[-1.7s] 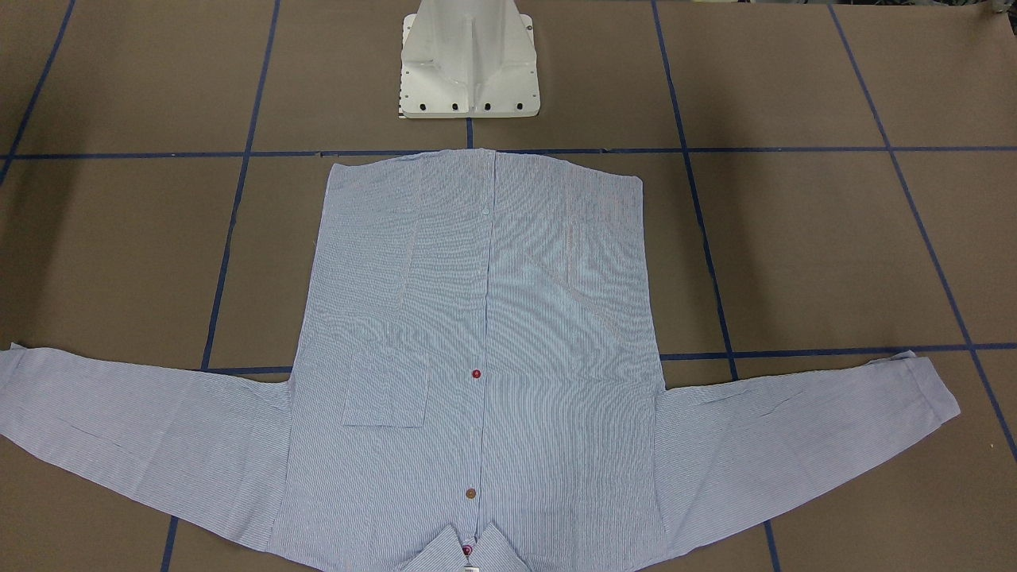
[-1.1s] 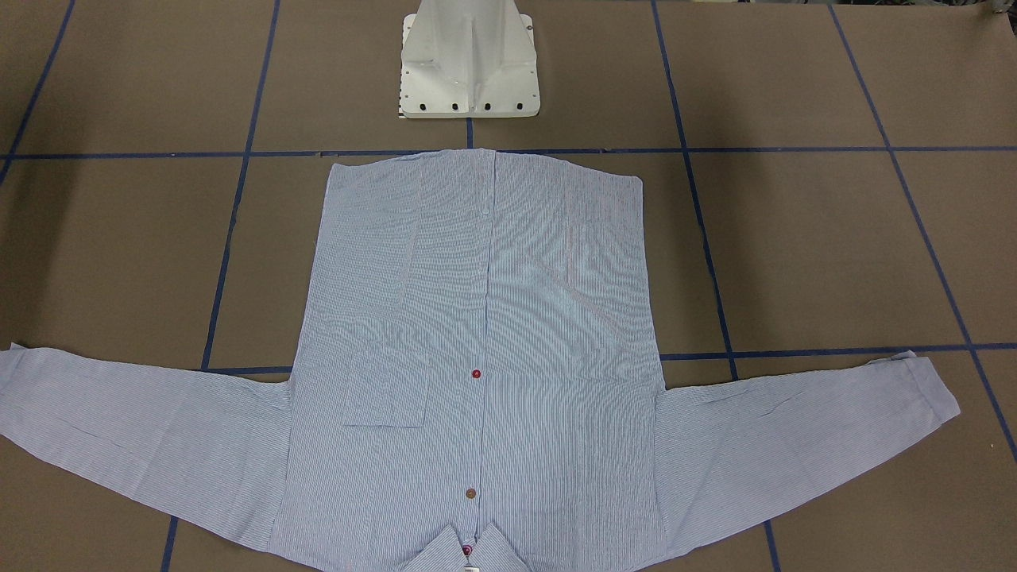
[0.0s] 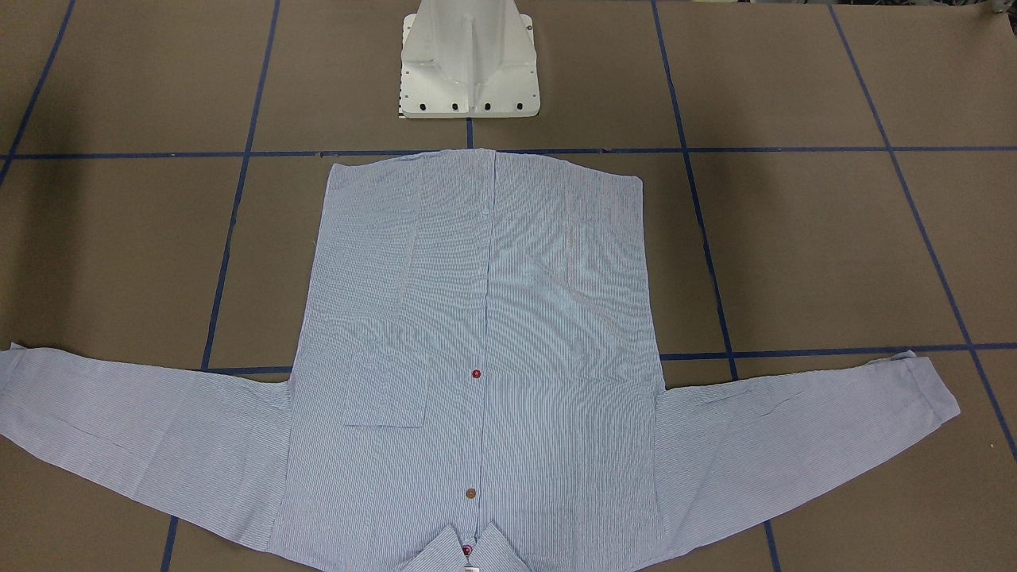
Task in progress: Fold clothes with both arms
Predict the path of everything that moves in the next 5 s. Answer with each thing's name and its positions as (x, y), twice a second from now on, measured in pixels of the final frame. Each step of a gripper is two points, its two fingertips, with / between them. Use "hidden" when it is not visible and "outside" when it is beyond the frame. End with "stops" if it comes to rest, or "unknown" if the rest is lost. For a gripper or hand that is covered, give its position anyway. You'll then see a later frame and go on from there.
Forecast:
robot's right gripper: outside outside outside outside outside outside (8, 364)/outside (20, 363)/outside (15, 366)/outside (5, 365)/(4, 365) (23, 375)/(22, 375)

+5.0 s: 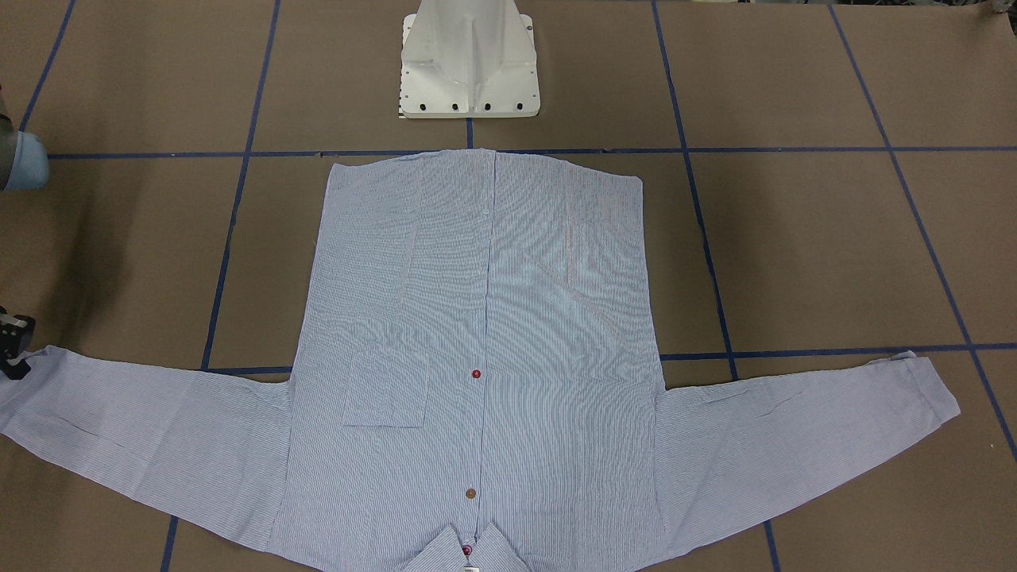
light blue striped shirt: (478, 388) (497, 388) (512, 387) (517, 386) stops
robot's left gripper: outside outside outside outside outside outside outside outside (1012, 355)/(957, 344) (963, 358)/(926, 354) (940, 365)/(909, 364)
robot's right gripper: (24, 377)/(23, 377) (149, 434)/(148, 434) (355, 420)/(354, 420) (518, 394)/(517, 394) (558, 364)/(551, 364) (563, 357)/(509, 351) (422, 397)/(338, 396) (153, 360)/(57, 376) outside outside outside

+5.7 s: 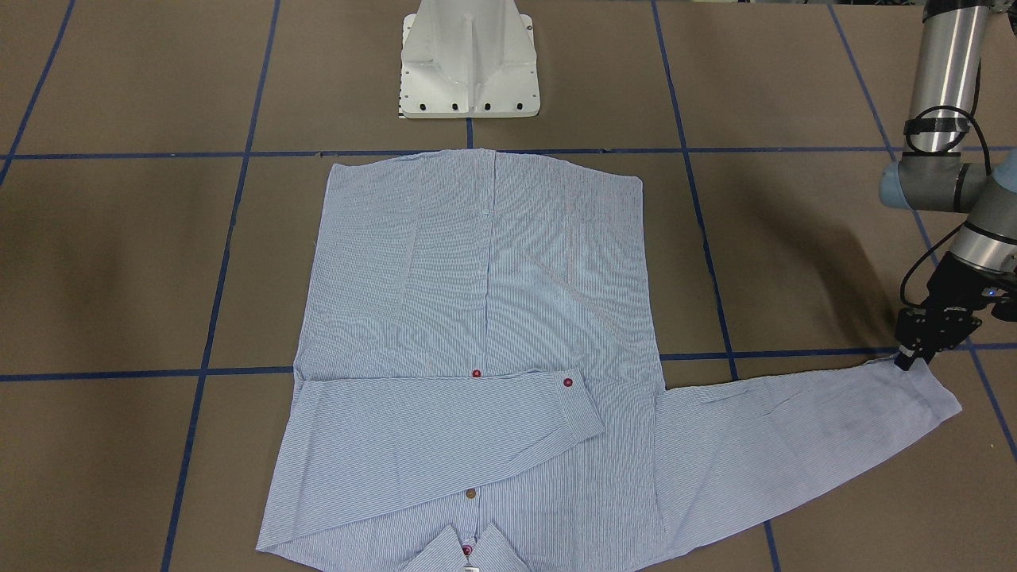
light blue striped shirt: (524, 384) (523, 384) (517, 384) (497, 382) (480, 380) stops
robot's left gripper: (918, 368)/(896, 367) (896, 369)/(894, 369) (829, 378)/(827, 376) (625, 386)/(622, 384) (476, 361)/(473, 359) (418, 326)/(399, 314) (432, 314)/(380, 276) (499, 304)/(447, 264) (631, 254)/(574, 221) (697, 203)/(644, 182) (676, 194)/(629, 182)
robot's right gripper: outside outside outside outside outside outside outside (111, 270)/(27, 276) (276, 200)/(209, 201) (326, 161)/(266, 163) (335, 155)/(275, 157)

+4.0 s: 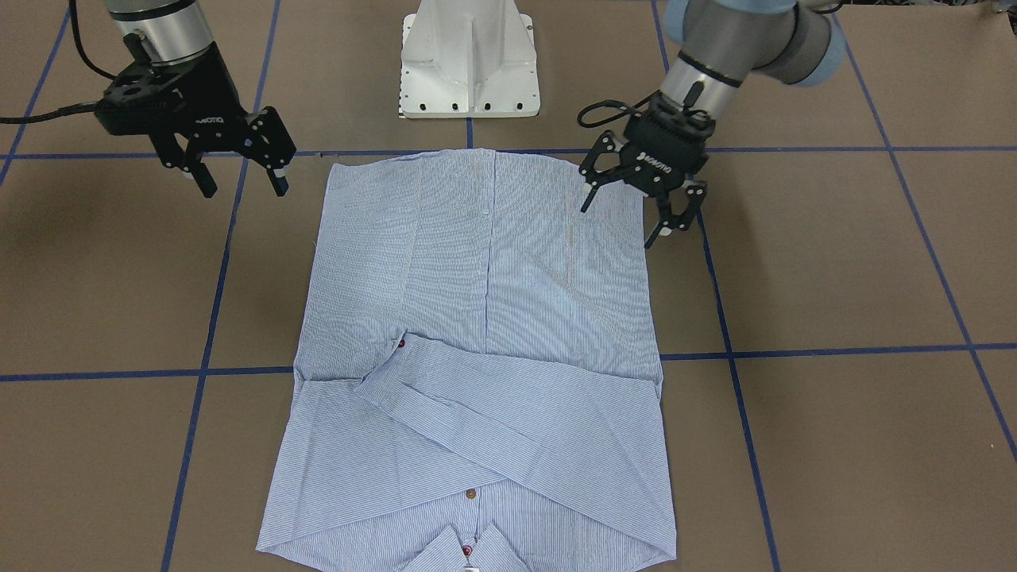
robot's left gripper: (641, 248)/(585, 215) (697, 201)/(644, 181) (675, 195)/(628, 183) (658, 204)/(615, 194) (650, 200)/(609, 190) (642, 192)/(603, 183) (637, 191)/(604, 183) (619, 186)/(616, 186) (609, 176)/(608, 176) stops
robot's right gripper: (282, 195)/(216, 196) (329, 160)/(268, 161) (335, 155)/(275, 157) (335, 155)/(275, 157) (335, 155)/(276, 157) (334, 155)/(275, 157) (334, 155)/(275, 157) (333, 154)/(275, 155) (318, 150)/(264, 153) (318, 154)/(272, 152) (325, 158)/(295, 156)

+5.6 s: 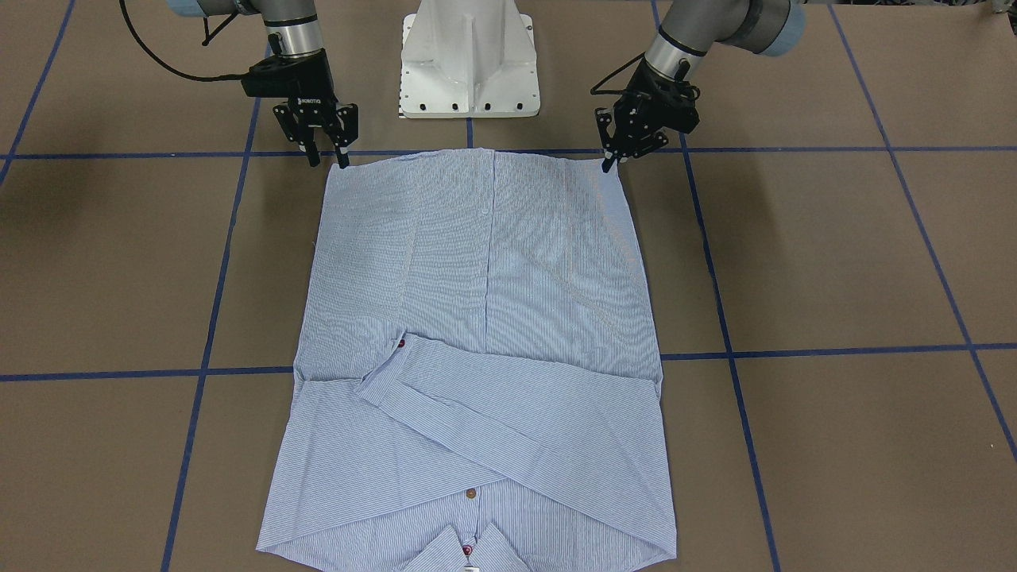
light blue striped shirt: (477, 378) (477, 378) (477, 378) (477, 366) (476, 309) (476, 275) (479, 304) (482, 334) (483, 350) stops
robot's left gripper: (606, 173)/(605, 173) (606, 172)/(606, 172) (606, 172)/(605, 172) (605, 171)/(604, 171) (601, 141)/(600, 141) (642, 44)/(642, 43) (639, 143)/(639, 143) (655, 268)/(654, 268) (663, 349)/(662, 349) (665, 382)/(664, 382) (666, 386)/(654, 384)
robot's right gripper: (344, 169)/(317, 167) (346, 172)/(322, 171) (346, 174)/(329, 173) (350, 171)/(349, 171) (333, 135)/(333, 135) (287, 51)/(286, 51) (295, 88)/(294, 88) (279, 204)/(278, 203) (284, 327)/(283, 326) (291, 374)/(290, 374) (308, 382)/(292, 378)

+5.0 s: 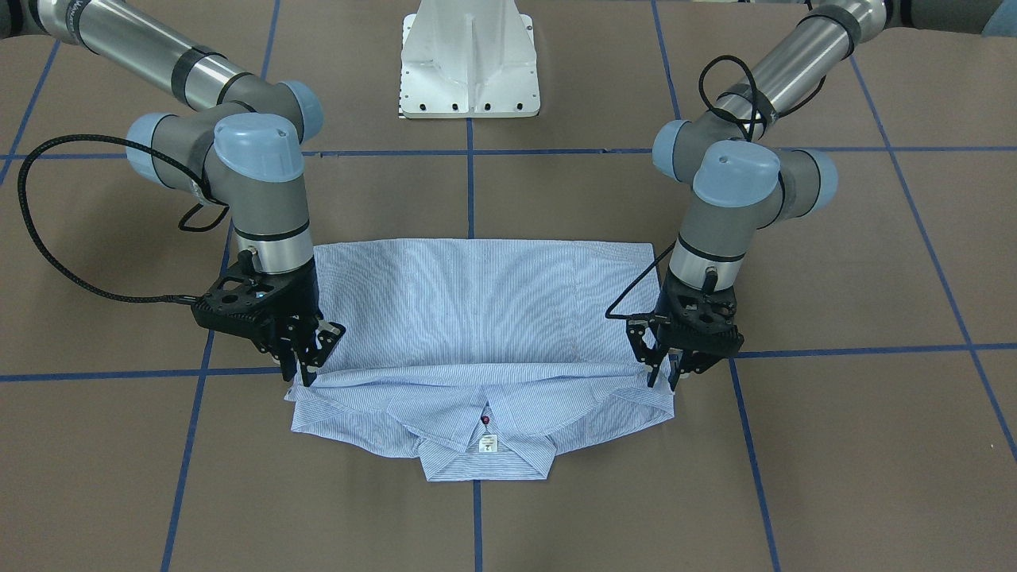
light blue striped shirt: (483, 353) (483, 353) (483, 353) (483, 353) (483, 353) (483, 353) (484, 353) (505, 368) (539, 394) (546, 407) (551, 419)
robot's left gripper: (666, 386)/(653, 383) (699, 355)/(641, 333) (696, 297)/(643, 274) (669, 266)/(623, 245) (655, 260)/(611, 241) (650, 260)/(612, 245) (631, 254)/(630, 254) (670, 288)/(670, 288) (711, 408)/(710, 408) (699, 509)/(698, 509) (754, 516)/(728, 507)
robot's right gripper: (309, 382)/(292, 378) (316, 372)/(259, 364) (307, 368)/(243, 360) (306, 369)/(241, 362) (305, 369)/(240, 362) (305, 369)/(240, 362) (306, 369)/(241, 362) (308, 368)/(243, 361) (309, 368)/(244, 361) (315, 365)/(250, 359) (332, 359)/(268, 350)

